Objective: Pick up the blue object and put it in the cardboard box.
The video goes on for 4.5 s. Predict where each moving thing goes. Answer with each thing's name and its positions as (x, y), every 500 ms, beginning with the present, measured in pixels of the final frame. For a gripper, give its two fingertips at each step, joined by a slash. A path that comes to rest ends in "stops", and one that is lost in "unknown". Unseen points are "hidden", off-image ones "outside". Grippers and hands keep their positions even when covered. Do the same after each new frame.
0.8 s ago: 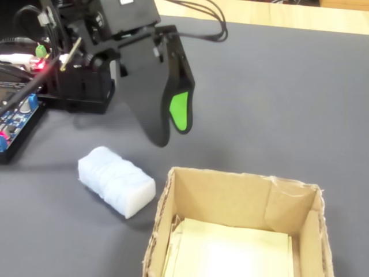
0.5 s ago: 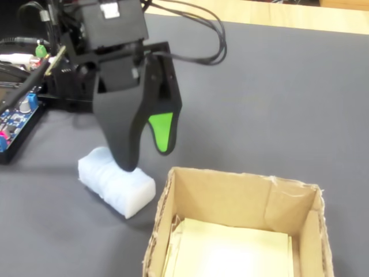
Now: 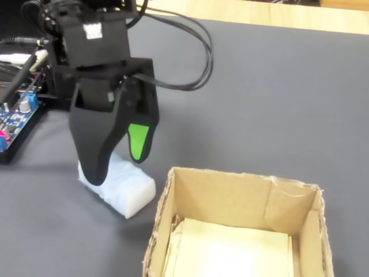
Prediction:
light blue yarn-wrapped foam block: (117, 182) (118, 184) (117, 209) (116, 203) (181, 154) (230, 144) (244, 207) (243, 258) stops
black gripper with green pad: (97, 184)/(138, 161) (101, 197)/(131, 176) (108, 219)/(130, 197) (111, 205)/(130, 193) (182, 152)/(179, 151) (235, 141)/(220, 145) (261, 161)/(247, 167) (290, 107)/(266, 131) (275, 69)/(247, 101) (243, 80)/(215, 110)

